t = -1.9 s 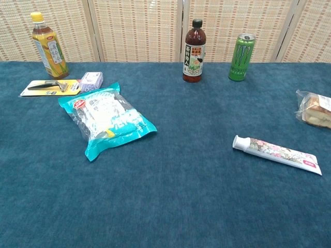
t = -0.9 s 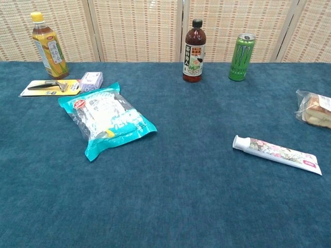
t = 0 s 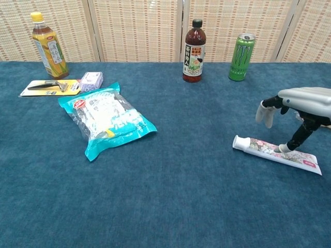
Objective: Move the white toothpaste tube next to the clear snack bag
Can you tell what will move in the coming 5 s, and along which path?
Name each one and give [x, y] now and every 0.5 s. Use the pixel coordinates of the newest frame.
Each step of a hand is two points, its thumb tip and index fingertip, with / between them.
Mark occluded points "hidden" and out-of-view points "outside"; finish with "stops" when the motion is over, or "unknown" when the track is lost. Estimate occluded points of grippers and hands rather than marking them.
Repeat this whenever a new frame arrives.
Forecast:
white floral toothpaste tube: [277, 153] [276, 154] [279, 156] [281, 157] [280, 157] [278, 160] [273, 156] [265, 129] [237, 108] [208, 110] [190, 121]
left robot hand: outside outside outside outside outside outside outside outside [16, 90]/[54, 59] [59, 106]/[98, 74] [78, 119]/[120, 90]
right robot hand: [275, 150]/[258, 121] [259, 167]/[241, 138] [269, 168]/[251, 140] [269, 167]/[257, 143] [266, 162]/[257, 144] [261, 162]/[254, 145] [255, 157]/[249, 140] [248, 129]/[240, 112] [220, 109]/[210, 92] [191, 111]/[180, 96] [173, 123]/[162, 108]

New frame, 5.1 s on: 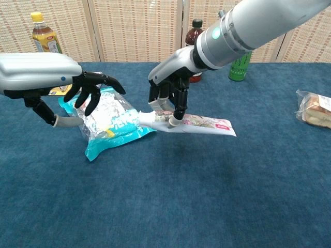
white floral toothpaste tube: [186, 123] [171, 126] [165, 130] [167, 133] [168, 135] [166, 136] [166, 136] [168, 133] [169, 129] [171, 123] [174, 120]
left robot hand: [82, 121]/[124, 93] [83, 128]/[126, 100] [83, 138]/[126, 112] [80, 143]/[123, 118] [80, 146]/[123, 120] [82, 150]/[126, 123] [84, 153]/[127, 126] [83, 156]/[126, 129] [82, 158]/[125, 133] [82, 159]/[124, 134] [80, 162]/[121, 139]
right robot hand: [169, 125]/[158, 111] [156, 127]/[145, 113] [151, 132]/[140, 117] [152, 135]/[141, 120] [153, 137]/[142, 121] [152, 138]/[140, 122] [150, 139]/[139, 123] [150, 137]/[139, 123] [149, 137]/[140, 123] [148, 133]/[141, 119] [150, 129]/[143, 116]

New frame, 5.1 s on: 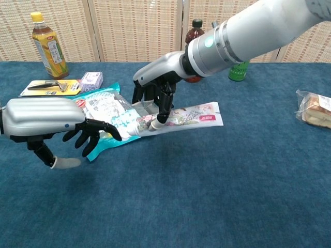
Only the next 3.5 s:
white floral toothpaste tube: [175, 119] [155, 132] [163, 119] [170, 123] [149, 132] [129, 153] stops
left robot hand: [80, 162]/[121, 140] [81, 162]/[121, 141] [74, 148]/[114, 125] [67, 142]/[105, 120] [61, 135]/[97, 112] [46, 119]/[77, 94] [0, 93]/[19, 66] outside
right robot hand: [151, 129]/[143, 115] [149, 124]/[140, 108] [161, 110]/[151, 93] [165, 113]/[154, 97] [172, 97]/[151, 71] [207, 79]/[176, 41] [288, 72]/[264, 32] outside

